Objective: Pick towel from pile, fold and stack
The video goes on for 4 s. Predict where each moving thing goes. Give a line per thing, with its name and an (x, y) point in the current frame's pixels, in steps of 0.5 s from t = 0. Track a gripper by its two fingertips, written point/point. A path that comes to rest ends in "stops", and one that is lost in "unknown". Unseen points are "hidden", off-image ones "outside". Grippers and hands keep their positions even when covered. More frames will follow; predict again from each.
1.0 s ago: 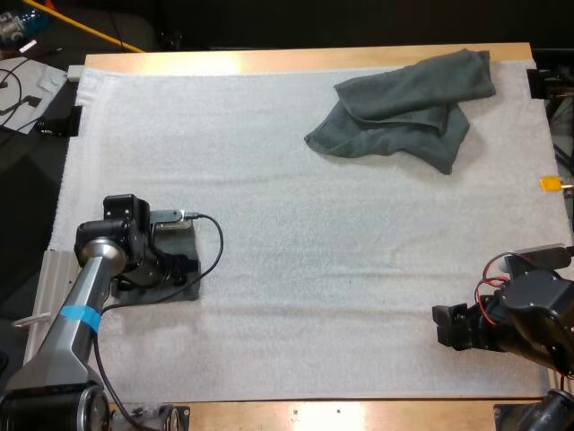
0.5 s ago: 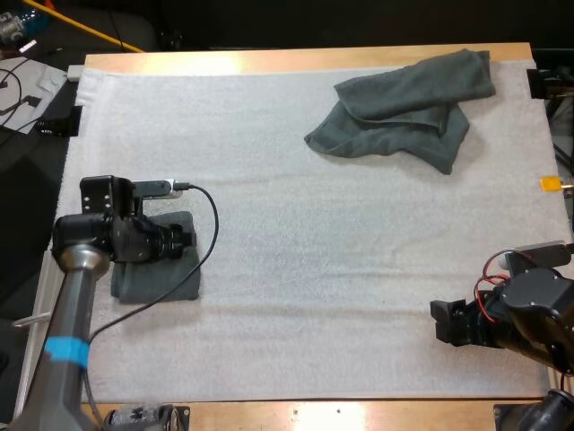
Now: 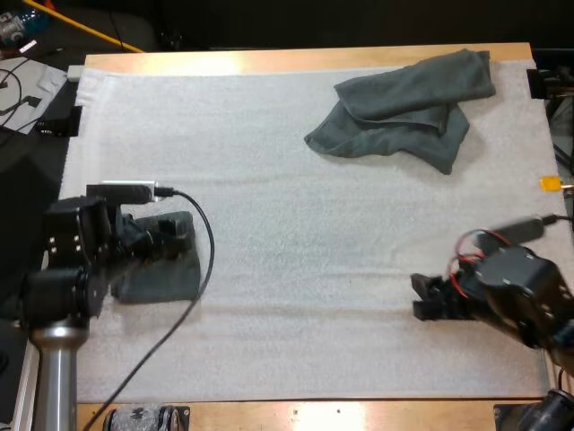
left gripper: (177, 226)/(187, 243) (177, 241)/(187, 264) (177, 252)/(186, 277) (167, 273)/(183, 300) (123, 296)/(166, 312) (97, 329)/(157, 339) (100, 358)/(160, 369) (105, 334)/(164, 345) (108, 320)/(166, 330)
right gripper: (415, 311)/(413, 279) (432, 261)/(437, 240) (492, 234)/(504, 220) (519, 252)/(535, 227) (536, 291)/(554, 249) (552, 321)/(566, 294) (564, 331)/(572, 334) (559, 307)/(572, 315) (556, 293)/(572, 304)

